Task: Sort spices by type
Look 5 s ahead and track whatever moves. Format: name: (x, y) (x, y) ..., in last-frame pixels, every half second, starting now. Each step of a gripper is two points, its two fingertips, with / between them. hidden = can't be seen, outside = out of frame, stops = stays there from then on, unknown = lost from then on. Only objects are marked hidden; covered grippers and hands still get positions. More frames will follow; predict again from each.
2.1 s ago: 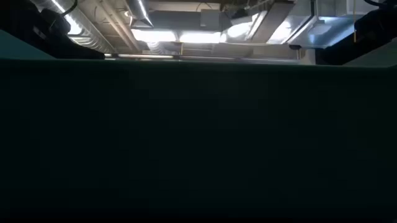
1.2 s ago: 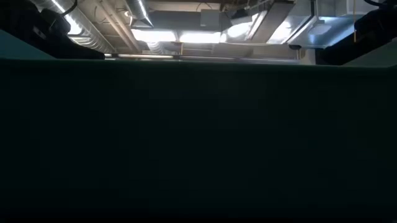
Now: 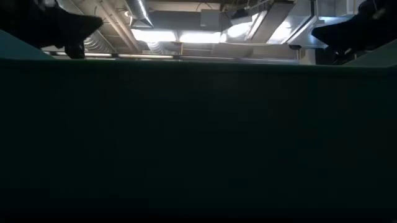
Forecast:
robot's left gripper: (101, 19)/(100, 19) (101, 18)/(101, 17) (101, 18)/(101, 18) (101, 18)/(101, 18) (102, 20)/(102, 20) (103, 24)/(103, 23) (104, 26)/(104, 25) (104, 25)/(104, 25) (106, 35)/(106, 35) stops
robot's right gripper: (310, 24)/(310, 24) (303, 40)/(303, 40) (305, 58)/(306, 58) (313, 85)/(321, 86) (309, 89)/(331, 92) (303, 103)/(325, 105) (305, 112)/(324, 111) (304, 111)/(317, 111) (256, 69)/(264, 75) (223, 34)/(227, 43) (195, 58)/(200, 65)

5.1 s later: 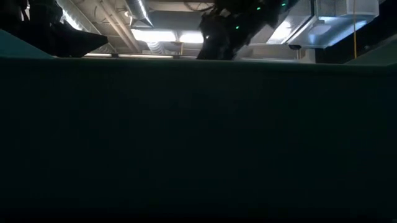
robot's left gripper: (106, 39)/(106, 39) (107, 45)/(107, 45) (107, 46)/(107, 45) (107, 46)/(107, 45) (107, 46)/(107, 45) (107, 46)/(107, 45) (107, 47)/(107, 46) (107, 49)/(107, 48) (107, 49)/(107, 48) (107, 52)/(107, 51) (107, 53)/(107, 53)
robot's right gripper: (190, 64)/(195, 71) (186, 92)/(192, 96) (188, 99)/(194, 101) (185, 98)/(195, 101) (199, 69)/(212, 73) (204, 82)/(218, 84) (202, 101)/(217, 102) (199, 106)/(214, 106) (199, 113)/(210, 113) (198, 111)/(206, 111) (196, 86)/(203, 87)

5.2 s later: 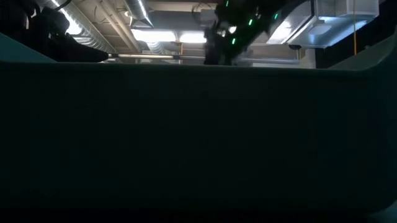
robot's left gripper: (107, 55)/(107, 55) (107, 53)/(107, 53) (107, 54)/(107, 54) (107, 54)/(107, 54) (107, 54)/(107, 54) (107, 55)/(107, 54) (107, 51)/(102, 43) stops
robot's right gripper: (197, 70)/(203, 72) (191, 51)/(194, 56) (177, 61)/(182, 64) (176, 83)/(181, 84) (178, 102)/(183, 101) (176, 107)/(183, 106) (187, 93)/(193, 93) (203, 66)/(209, 67) (242, 82)/(249, 75) (261, 94)/(268, 87) (274, 100)/(279, 95)

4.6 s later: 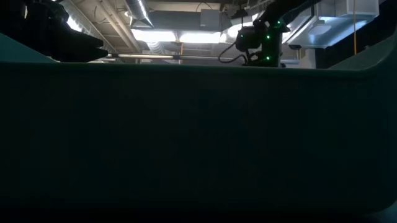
robot's right gripper: (264, 95)/(271, 88) (276, 102)/(280, 97) (289, 116)/(290, 110) (297, 123)/(298, 117) (303, 126)/(304, 120) (301, 126)/(302, 122) (299, 124)/(299, 122) (283, 123)/(283, 120) (275, 122)/(272, 119) (262, 123)/(257, 118) (267, 114)/(256, 110)

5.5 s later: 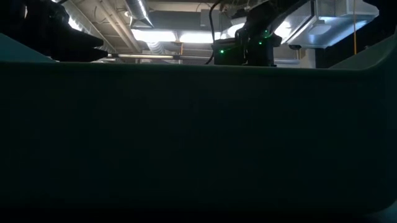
robot's left gripper: (107, 53)/(102, 43) (107, 52)/(102, 43) (107, 53)/(102, 43) (106, 54)/(100, 43) (102, 50)/(91, 34) (102, 49)/(90, 34) (102, 50)/(90, 34) (105, 47)/(93, 32) (120, 23)/(110, 7) outside outside
robot's right gripper: (265, 124)/(259, 126) (258, 131)/(253, 131) (253, 120)/(249, 120) (243, 68)/(238, 73) outside (224, 14)/(214, 45) (252, 112)/(242, 116) (259, 85)/(242, 98) (262, 24)/(247, 40) (289, 47)/(274, 46) (293, 41)/(284, 40)

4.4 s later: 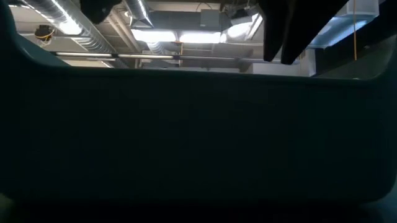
robot's right gripper: (286, 53)/(269, 51) (291, 34)/(282, 35) (301, 57)/(293, 52) (300, 56)/(292, 52) (301, 56)/(293, 53) (299, 55)/(291, 52) (298, 55)/(290, 52) (298, 55)/(289, 52) stops

